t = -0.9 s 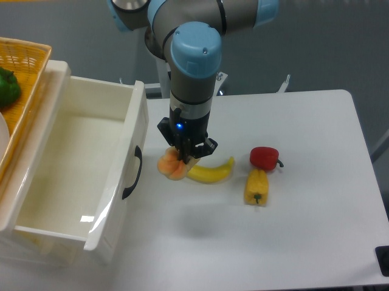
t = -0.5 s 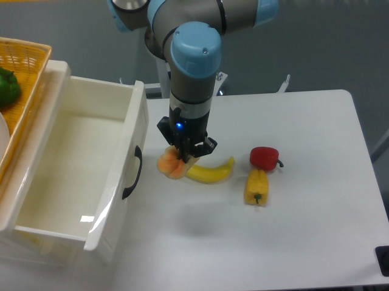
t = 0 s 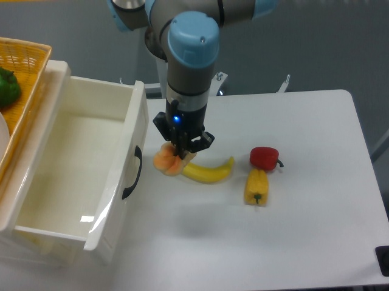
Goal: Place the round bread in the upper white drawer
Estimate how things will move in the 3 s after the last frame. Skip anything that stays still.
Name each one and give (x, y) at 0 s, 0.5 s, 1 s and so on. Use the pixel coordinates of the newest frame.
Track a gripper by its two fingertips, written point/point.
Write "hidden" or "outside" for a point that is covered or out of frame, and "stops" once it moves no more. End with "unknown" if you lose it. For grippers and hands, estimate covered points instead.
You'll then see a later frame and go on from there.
round bread: (171, 159) (156, 153) (133, 142) (106, 136) (102, 145) (99, 162) (86, 173)
gripper: (183, 155)/(179, 153) (167, 150)/(163, 149) (147, 135)/(142, 133) (116, 131)/(109, 128) (104, 136)/(89, 128) (103, 140)/(77, 125) (116, 142)/(79, 121)

